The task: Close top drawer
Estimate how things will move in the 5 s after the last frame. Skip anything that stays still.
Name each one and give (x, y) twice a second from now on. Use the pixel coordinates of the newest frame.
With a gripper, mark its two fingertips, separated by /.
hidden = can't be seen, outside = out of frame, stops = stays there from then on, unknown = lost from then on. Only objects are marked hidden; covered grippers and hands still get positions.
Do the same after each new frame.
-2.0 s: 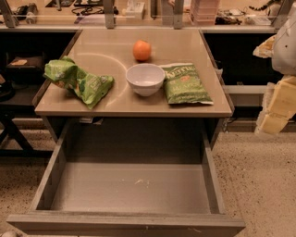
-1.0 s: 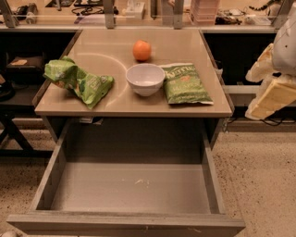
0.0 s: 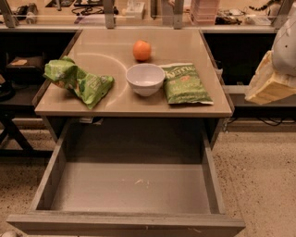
robot gripper with yellow fingers: (247, 99)/(247, 93) (257, 139)/(255, 132) (254, 184)/(252, 176) (245, 190)/(243, 183) (236, 215)/(233, 206) (225, 231)/(224, 229) (221, 235)/(220, 235) (207, 235)/(206, 235) (197, 235)/(197, 235) (193, 235)/(193, 235) (189, 235)/(190, 235)

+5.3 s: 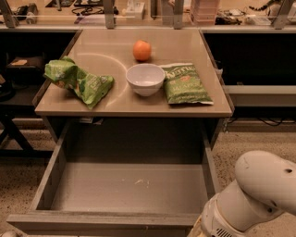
grey top drawer: (132, 176) (132, 173) (132, 170) (133, 166) (133, 162) (133, 162) (133, 160) (133, 156) (133, 154) stops
robot gripper with yellow fingers: (187, 235)/(187, 235) (185, 235)/(190, 230) (183, 235)/(193, 223) (184, 235)/(191, 226) (186, 235)/(189, 229) (183, 235)/(184, 227) (179, 225)/(179, 219) (174, 214)/(175, 208) (173, 210)/(174, 205) (174, 210)/(175, 205) (173, 217)/(176, 201)

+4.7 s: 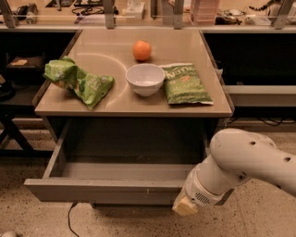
grey top drawer: (133, 153) (133, 153) (134, 141) (134, 140) (134, 139) (134, 139) (134, 139) (134, 139) (134, 138) (134, 136) (134, 134)
robot gripper with yellow fingers: (174, 210)/(175, 205) (173, 221)/(177, 199) (172, 235)/(186, 176) (172, 233)/(183, 181) (173, 222)/(179, 193) (173, 209)/(174, 201) (170, 200)/(171, 195) (166, 189)/(167, 185) (165, 185)/(166, 180) stops

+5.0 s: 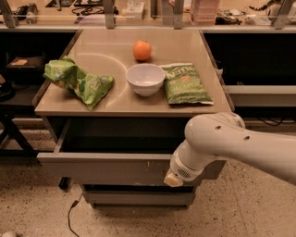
grey top drawer: (134, 134) (134, 128) (135, 125) (135, 124) (135, 124) (135, 124) (135, 124) (135, 121) stops
robot gripper with yellow fingers: (166, 183)/(166, 178) (162, 202)/(173, 159) (162, 202)/(173, 159) (164, 194)/(170, 168) (166, 185)/(166, 177) (167, 178)/(168, 174) (170, 167)/(171, 162) (171, 160)/(172, 156) (172, 158)/(173, 154) (171, 161)/(173, 152) (169, 169)/(175, 146)

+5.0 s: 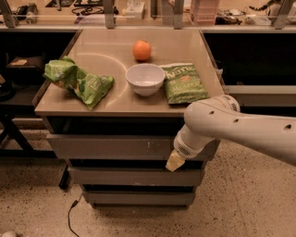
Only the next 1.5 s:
robot gripper with yellow fingers: (169, 169)/(175, 146) (165, 180)/(179, 137) (175, 186)/(189, 142) (185, 191)/(199, 146)

